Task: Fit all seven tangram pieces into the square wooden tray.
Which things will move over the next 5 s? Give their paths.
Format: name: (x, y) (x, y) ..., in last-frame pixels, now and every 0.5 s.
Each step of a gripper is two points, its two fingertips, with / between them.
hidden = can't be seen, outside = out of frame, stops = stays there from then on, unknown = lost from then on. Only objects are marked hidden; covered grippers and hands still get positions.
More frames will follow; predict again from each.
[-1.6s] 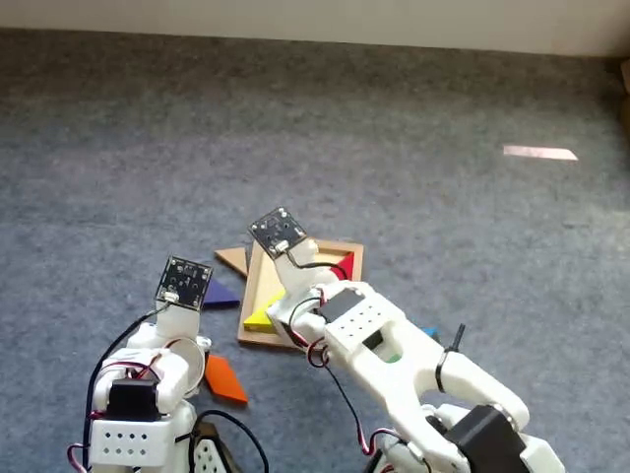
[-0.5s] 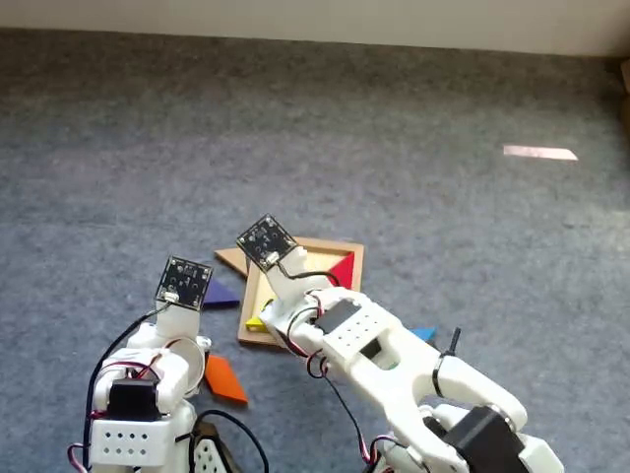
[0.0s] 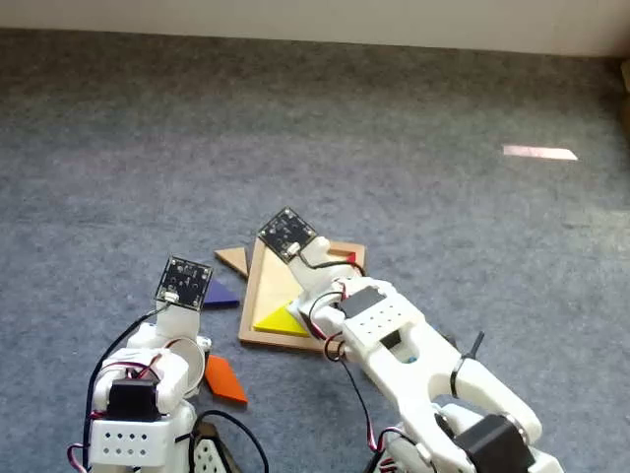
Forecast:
square wooden tray: (304, 294) (311, 298) (318, 303) (323, 303) (324, 295) (328, 276) stops
large yellow triangle: (298, 317) (310, 324) (321, 331) (327, 331) (327, 322) (331, 302) stops
large red triangle: (338, 292) (344, 295) (349, 299) (354, 298) hidden (358, 273) hidden (358, 273) stops
right gripper: (303, 319)/(324, 305) (305, 321)/(321, 307) (306, 323)/(319, 310) (315, 316)/(326, 305) (319, 300)/(330, 290) (324, 281)/(335, 271) (352, 286)/(366, 278) (369, 338)/(389, 329) (383, 368)/(417, 354) (403, 356)/(441, 348) (408, 355)/(444, 350)

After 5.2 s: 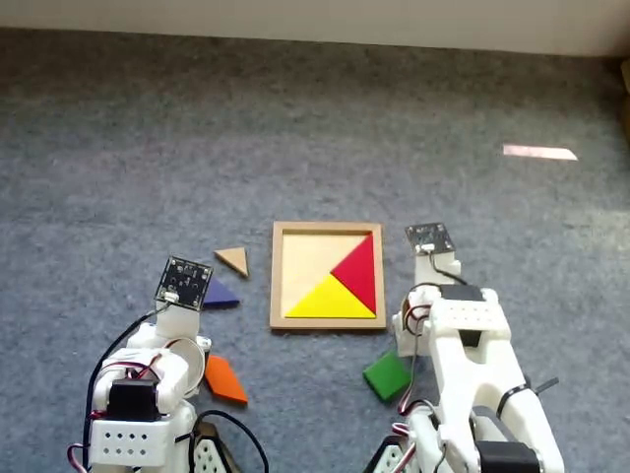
right gripper: (409, 355)/(445, 351) (408, 352)/(439, 347) (405, 339)/(436, 334) (395, 314)/(430, 310) (382, 310)/(429, 312) (379, 311)/(427, 314) (389, 303)/(427, 308) (392, 305)/(429, 308) (394, 309)/(430, 309) (383, 297)/(416, 291) (363, 276)/(390, 259)

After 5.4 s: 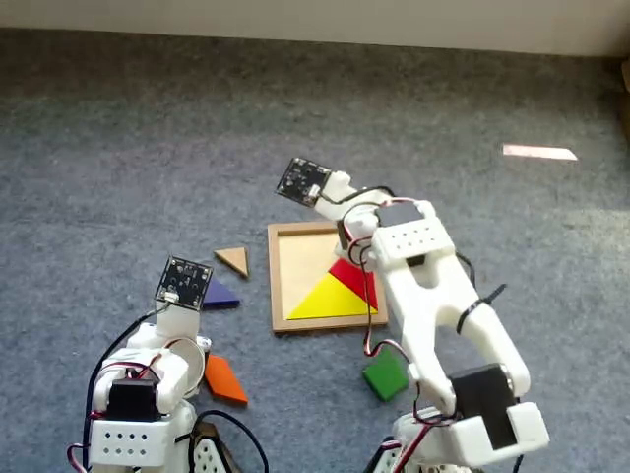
green square: (387, 375) (387, 375) (387, 375) (387, 375) (387, 375) (387, 375) (387, 375) (382, 378) (394, 371) (349, 293) hidden
right gripper: (346, 258)/(369, 235) (341, 255)/(356, 229) (334, 263)/(350, 233) (349, 298)/(372, 273) (365, 333)/(394, 313) (366, 368)/(398, 345) (362, 402)/(397, 374) (369, 400)/(397, 366) (381, 391)/(407, 359) (342, 314)/(365, 281) (310, 277)/(335, 248)

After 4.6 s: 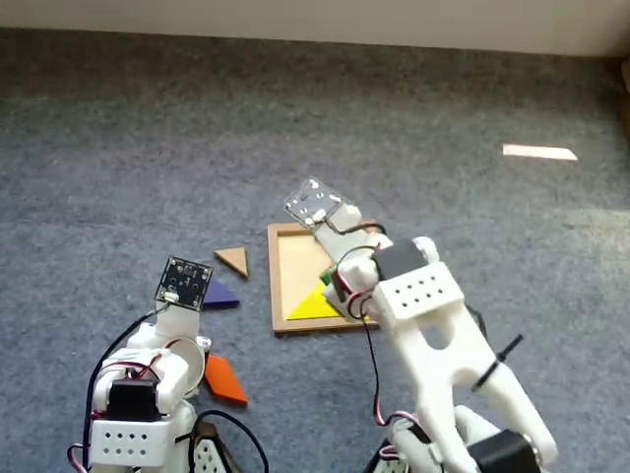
green square: (341, 277) hidden hidden hidden (316, 254) (320, 253) (324, 252) stops
right gripper: (335, 299)/(356, 265) (304, 272)/(330, 243) (304, 271)/(330, 242) (307, 274)/(332, 243) (306, 270)/(333, 240) (316, 265)/(338, 241) (329, 259)/(346, 242) (341, 264)/(356, 250) (354, 274)/(370, 263) (367, 285)/(383, 275) (372, 288)/(387, 282)

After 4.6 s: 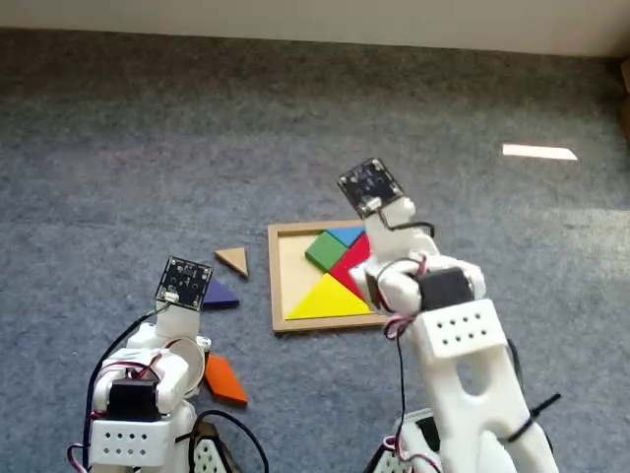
left gripper: (189, 363)/(177, 361) (189, 363)/(177, 361) (189, 363)/(177, 361) (171, 339)/(159, 336) (140, 299)/(128, 295) (157, 289)/(129, 283) (221, 310)/(169, 303) (239, 307)/(186, 303) (237, 300)/(187, 300) (235, 293)/(188, 296) (235, 294)/(188, 300)
right gripper: (369, 287)/(386, 278) (372, 288)/(387, 283) (376, 290)/(388, 288) (377, 291)/(389, 290) (377, 291)/(389, 290) (377, 289)/(388, 288) stops

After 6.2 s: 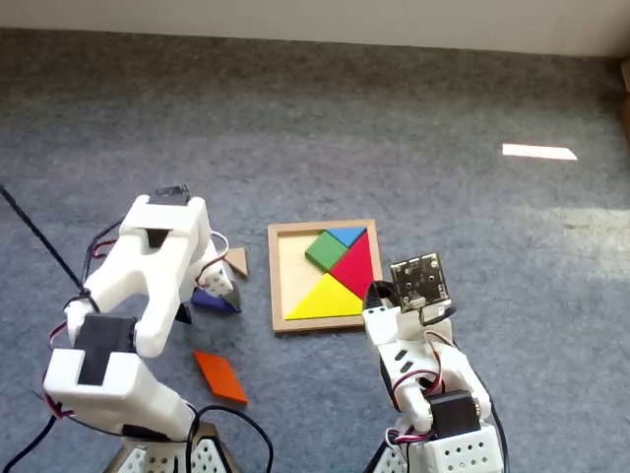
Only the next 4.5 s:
purple triangle: (212, 295) (212, 294) (210, 292) (208, 292) (208, 292) (207, 293) (206, 293) (205, 288) (213, 263) (252, 240)
left gripper: (239, 310)/(188, 321) (236, 308)/(196, 315) (241, 298)/(185, 310) (236, 289)/(179, 299) (226, 286)/(183, 287) (229, 293)/(183, 294) (231, 299)/(183, 299) (227, 294)/(184, 293) (232, 270)/(191, 267) (264, 252)/(229, 242)
right gripper: (376, 284)/(388, 284) (376, 284)/(388, 284) (376, 284)/(388, 284) (376, 284)/(388, 284) (376, 284)/(388, 284) (376, 284)/(388, 284) (376, 284)/(388, 284) (376, 284)/(388, 284) (379, 281)/(391, 281) (393, 271)/(405, 272)

